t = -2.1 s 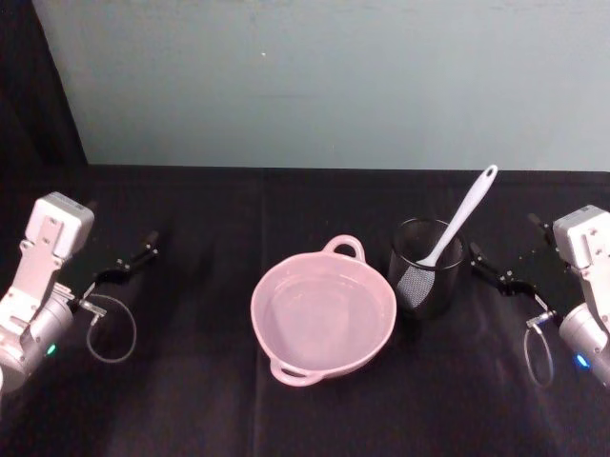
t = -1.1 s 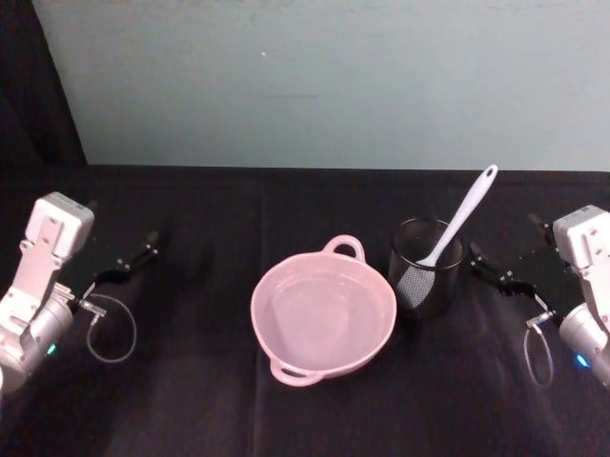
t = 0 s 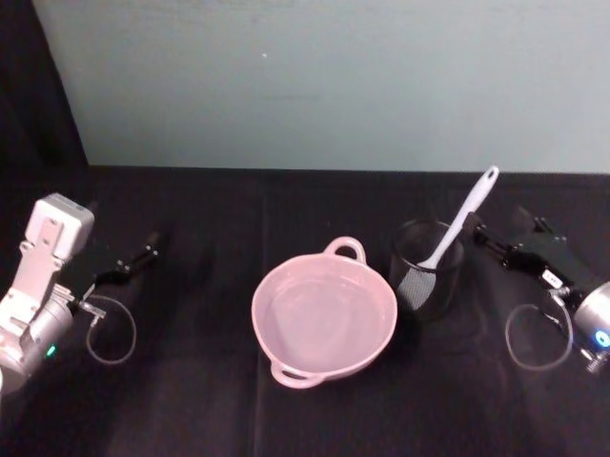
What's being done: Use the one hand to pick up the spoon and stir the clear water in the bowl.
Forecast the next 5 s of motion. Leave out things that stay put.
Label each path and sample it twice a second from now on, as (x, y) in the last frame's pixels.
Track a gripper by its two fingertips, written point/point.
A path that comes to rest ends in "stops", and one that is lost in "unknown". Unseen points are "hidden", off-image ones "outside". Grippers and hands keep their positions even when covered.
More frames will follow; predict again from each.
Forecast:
white silicone spatula spoon: (447, 239) (447, 239) (447, 239) (446, 238) (445, 198) (442, 161) (443, 159) (443, 159) (441, 159) (384, 176) (355, 209)
robot's right gripper: (468, 222)/(513, 215) (454, 192)/(482, 199) (453, 193)/(468, 198) (460, 199)/(465, 199) (453, 164)/(459, 161) (442, 125)/(448, 120) (442, 124)/(448, 119) (442, 124)/(449, 120) (440, 124)/(447, 120) (380, 140)/(386, 135) (327, 174)/(332, 169)

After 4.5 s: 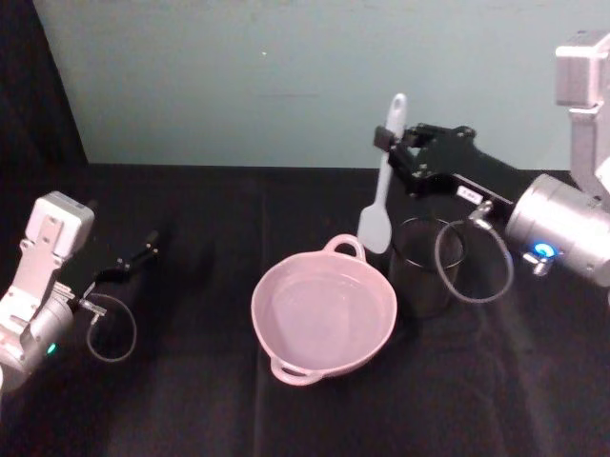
white silicone spatula spoon: (384, 176) (355, 209) (325, 242) (328, 248) (353, 237) (345, 238) (330, 242) (322, 245) (347, 244) (315, 258) (329, 246)
robot's right gripper: (380, 140)/(386, 135) (327, 174)/(332, 169) (311, 210)/(317, 204) (296, 224)/(302, 219) (346, 198)/(352, 194) (338, 221)/(344, 216) (294, 236)/(300, 231) (324, 206)/(330, 202) (356, 205)/(362, 201) (304, 233)/(310, 227) (309, 213)/(315, 209)

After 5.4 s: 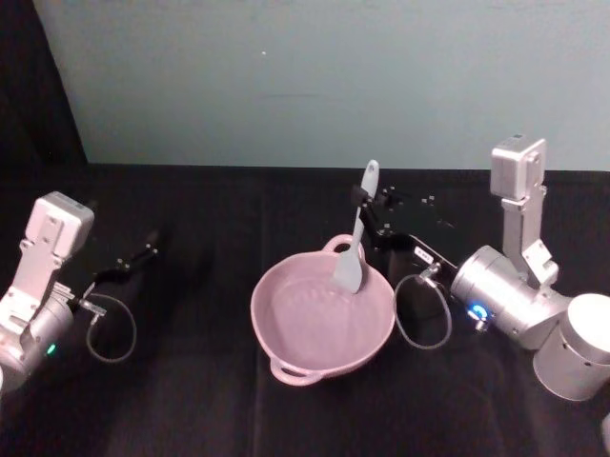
white silicone spatula spoon: (358, 229) (329, 245) (299, 260) (312, 258) (324, 257) (335, 254) (335, 246) (344, 236) (337, 251) (300, 269) (314, 246)
robot's right gripper: (356, 196)/(362, 192) (339, 214)/(345, 209) (292, 230)/(298, 224) (321, 205)/(327, 201) (362, 200)/(368, 196) (312, 234)/(318, 228) (289, 232)/(295, 227) (340, 204)/(346, 199) (329, 224)/(335, 219) (287, 239)/(293, 234) (312, 209)/(318, 205)

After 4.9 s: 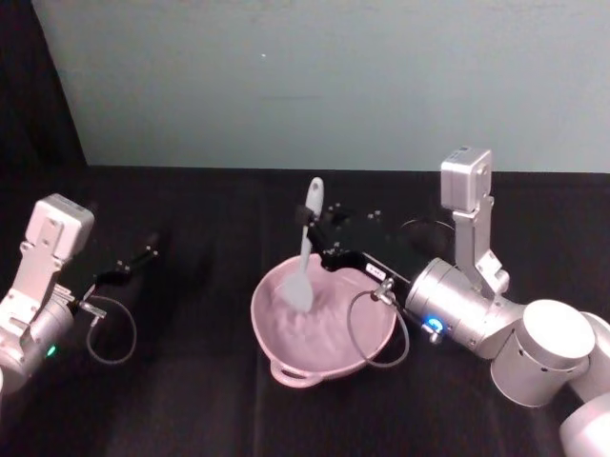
white silicone spatula spoon: (305, 248) (351, 239) (311, 267) (319, 261) (328, 256) (330, 251) (307, 249) (317, 222) (381, 177) (434, 169) (437, 208)
robot's right gripper: (301, 213)/(307, 209) (343, 207)/(350, 202) (299, 239)/(305, 233) (293, 214)/(299, 210) (340, 197)/(347, 193) (309, 232)/(316, 226) (283, 232)/(289, 226) (307, 190)/(313, 184) (369, 138)/(376, 133) (439, 132)/(446, 128) (439, 174)/(444, 171)

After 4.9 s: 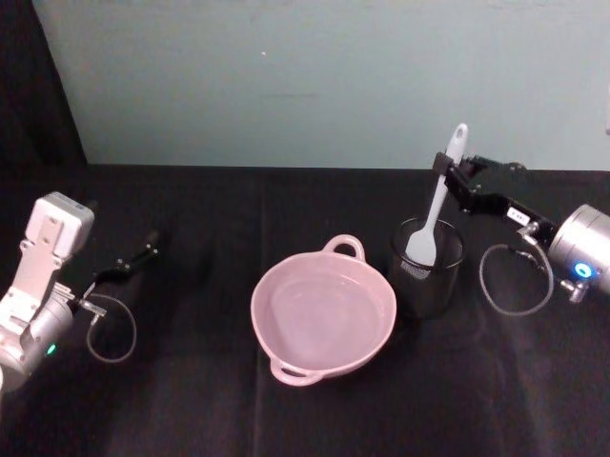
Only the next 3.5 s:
white silicone spatula spoon: (437, 204) (436, 227) (445, 236) (451, 241) stops
robot's right gripper: (439, 166)/(445, 163) (446, 186)/(451, 185) (464, 201)/(474, 203) (469, 202)/(494, 206) (464, 223)/(508, 212) (502, 228)/(559, 209) (491, 243)/(546, 223) (491, 242)/(545, 222)

